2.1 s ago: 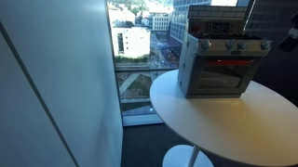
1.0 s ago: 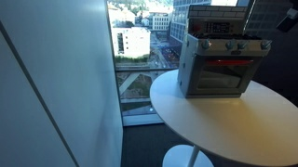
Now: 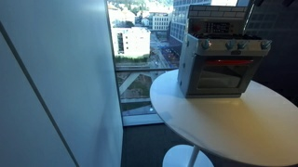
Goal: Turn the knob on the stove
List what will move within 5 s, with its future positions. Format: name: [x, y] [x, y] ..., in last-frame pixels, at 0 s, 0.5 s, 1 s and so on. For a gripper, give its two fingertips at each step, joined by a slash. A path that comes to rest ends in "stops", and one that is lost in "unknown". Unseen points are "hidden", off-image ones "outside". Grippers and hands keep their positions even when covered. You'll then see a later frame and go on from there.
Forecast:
black robot gripper: [257, 5]/[285, 6] [241, 11]/[267, 12] [238, 16]/[264, 18] [239, 21]/[265, 23] [231, 32]/[257, 36] [222, 36]/[242, 43] [216, 38]/[235, 44] [209, 39]/[228, 44] [203, 41]/[221, 45] [200, 42]/[217, 45] [201, 42]/[217, 45]

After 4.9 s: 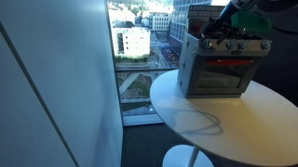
black robot gripper: [201, 42]/[217, 45] [202, 42]/[215, 45] [202, 42]/[214, 45] [202, 41]/[214, 45] [205, 42]/[210, 45] stops

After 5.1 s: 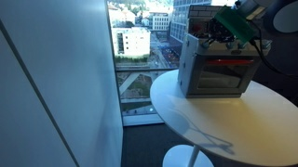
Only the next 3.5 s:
black robot gripper: [205, 42]/[208, 45] [205, 41]/[209, 44] [210, 25]/[226, 41] [208, 24]/[227, 42] [216, 26]/[238, 41] [227, 25]/[253, 36] outside outside

